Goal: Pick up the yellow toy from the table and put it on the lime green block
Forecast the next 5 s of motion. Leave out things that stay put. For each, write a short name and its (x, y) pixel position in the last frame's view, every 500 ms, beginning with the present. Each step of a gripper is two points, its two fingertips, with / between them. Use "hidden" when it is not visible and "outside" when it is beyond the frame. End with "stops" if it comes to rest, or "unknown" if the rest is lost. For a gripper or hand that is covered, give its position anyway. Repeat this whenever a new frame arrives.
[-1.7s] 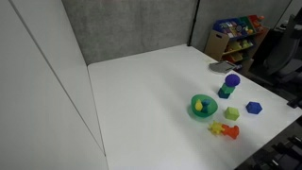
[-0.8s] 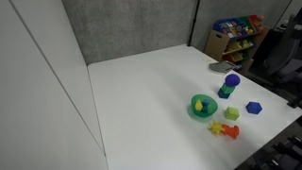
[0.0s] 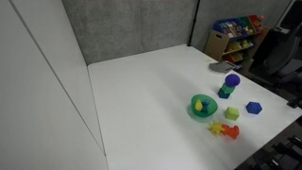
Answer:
gripper: (300, 38)/(282, 42) (277, 46)/(261, 50) (257, 58)/(242, 62) (244, 72)/(231, 76) (239, 79)/(227, 84) (238, 82)/(226, 87) (237, 94)/(227, 101) (233, 105)/(224, 113) (226, 113)/(216, 120) (222, 119)/(213, 125) (223, 123)/(213, 129)

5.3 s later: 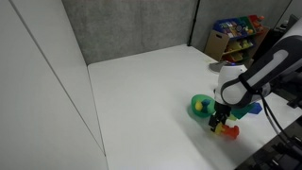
yellow spiky toy: (216, 128) (216, 128) (215, 123) (215, 107) (227, 95) (241, 97) (249, 104) (245, 105) (241, 106) (239, 107) (237, 108)
gripper: (223, 124)/(214, 131) (221, 125)/(215, 129) (219, 123)/(214, 126) (218, 105)/(214, 107) (231, 93)/(225, 94) (247, 96)/(241, 97) (254, 103)/(248, 105) (249, 104)/(244, 106) (245, 104)/(240, 107) (242, 106)/(237, 108) (242, 106)/(236, 109)

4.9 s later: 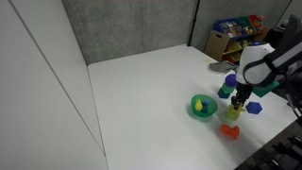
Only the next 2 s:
gripper: (241, 106)/(236, 109) (243, 102)/(234, 109) (243, 94)/(232, 99) (249, 82)/(237, 87) (266, 67)/(251, 72)

